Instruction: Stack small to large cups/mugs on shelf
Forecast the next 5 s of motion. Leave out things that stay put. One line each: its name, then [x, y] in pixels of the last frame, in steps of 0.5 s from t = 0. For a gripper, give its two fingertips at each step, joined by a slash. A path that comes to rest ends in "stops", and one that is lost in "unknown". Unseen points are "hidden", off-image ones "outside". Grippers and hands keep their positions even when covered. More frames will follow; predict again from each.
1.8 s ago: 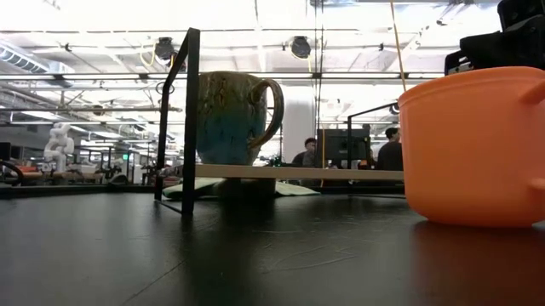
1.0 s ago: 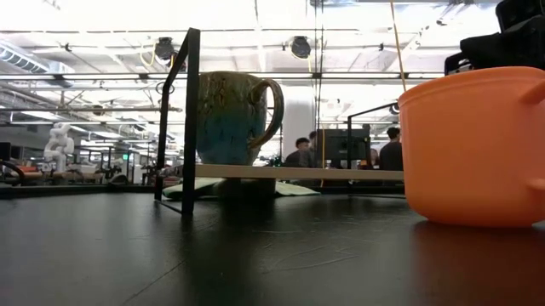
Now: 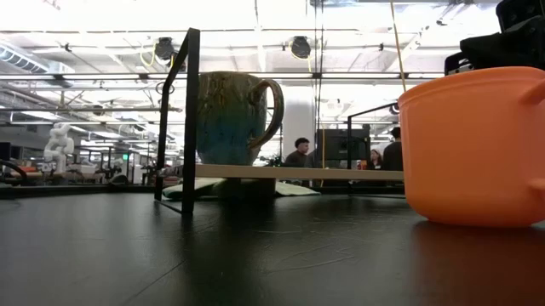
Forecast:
left gripper: outside [128, 4]/[135, 9] [118, 21]/[124, 27] [110, 62]/[116, 67] [105, 98]/[114, 98] [104, 114]/[112, 107] stops
right gripper: [446, 73]/[466, 66] [446, 73]/[466, 66] [446, 73]/[466, 66] [446, 73]/[466, 66] [446, 74]/[466, 67] [446, 71]/[467, 63] [444, 62]/[473, 49] [442, 53]/[479, 35] [423, 38]/[459, 19] [404, 33]/[438, 13] [401, 37]/[436, 13]

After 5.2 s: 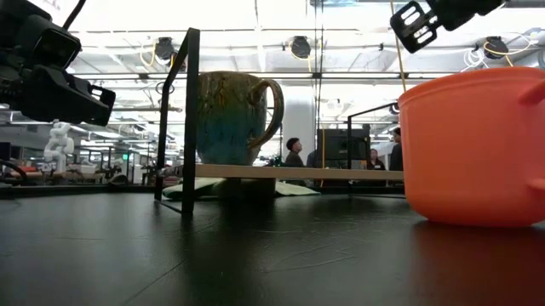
right gripper: [401, 37]/[437, 12] [395, 48]/[437, 22] [396, 52]/[440, 25] [387, 47]/[428, 23] [383, 74]/[428, 59] [381, 84]/[445, 74] [382, 91]/[450, 87] [385, 95]/[461, 92] [387, 100]/[462, 98] [386, 100]/[456, 100] [382, 97]/[445, 98]

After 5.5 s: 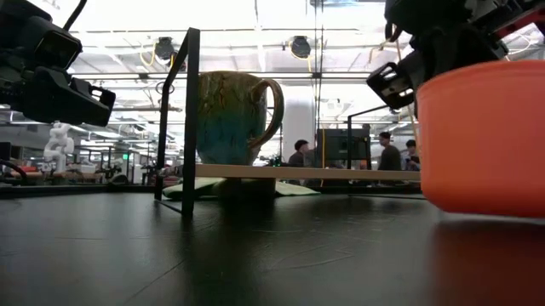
orange plastic mug: [497, 139] [491, 106] [482, 75] [467, 54] [468, 44] [455, 7] [448, 37] [448, 79] [445, 72] [443, 64] [446, 70]
right gripper: [379, 94]/[434, 97] [376, 78]/[427, 77] [375, 62]/[421, 57] [378, 47]/[418, 39] [382, 43]/[418, 33] [391, 12]/[415, 2] [408, 20]/[425, 13] [413, 57]/[428, 52] [413, 53]/[427, 48] [412, 48]/[426, 45] [414, 53]/[428, 50]

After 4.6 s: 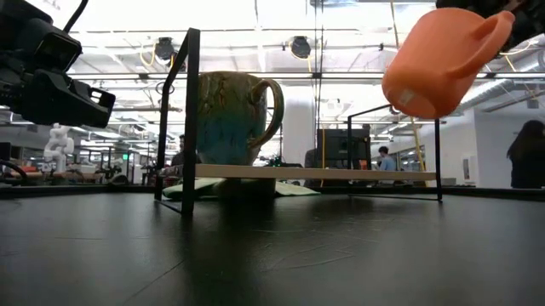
orange plastic mug: [443, 63] [446, 72] [434, 77] [410, 81] [386, 97] [373, 100] [367, 93] [346, 101] [333, 104] [329, 111] [326, 120]
right gripper: [412, 48]/[426, 44] [414, 55]/[428, 51] [405, 61]/[418, 58] [389, 67]/[400, 64] [366, 82]/[378, 82] [356, 83]/[367, 83] [346, 77]/[357, 78] [322, 83]/[334, 86] [310, 88]/[322, 92] [306, 93]/[318, 98] [303, 99]/[314, 105]

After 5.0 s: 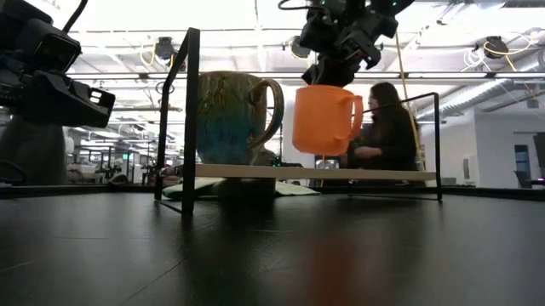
orange plastic mug: [326, 120] [324, 135] [322, 133] [324, 133] [327, 134] stops
right gripper: [303, 99]/[314, 105] [301, 110]/[313, 116] [301, 109]/[312, 115] [302, 109]/[313, 115] [302, 110]/[314, 115] [301, 110]/[313, 115] [301, 110]/[313, 115] [301, 110]/[313, 115] [300, 109]/[315, 114] [302, 97]/[313, 105] [310, 65]/[314, 78]

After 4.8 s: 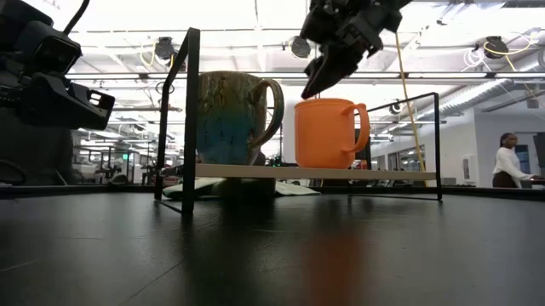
right gripper: [305, 78]/[307, 94] [318, 44]/[324, 54] [330, 31]/[338, 40] [352, 33]/[361, 41] [385, 47]/[398, 47] [403, 53]/[432, 35] [409, 50]/[444, 29] [429, 54]/[470, 34] [448, 59]/[495, 38] [464, 54]/[515, 32] [478, 47]/[534, 24]

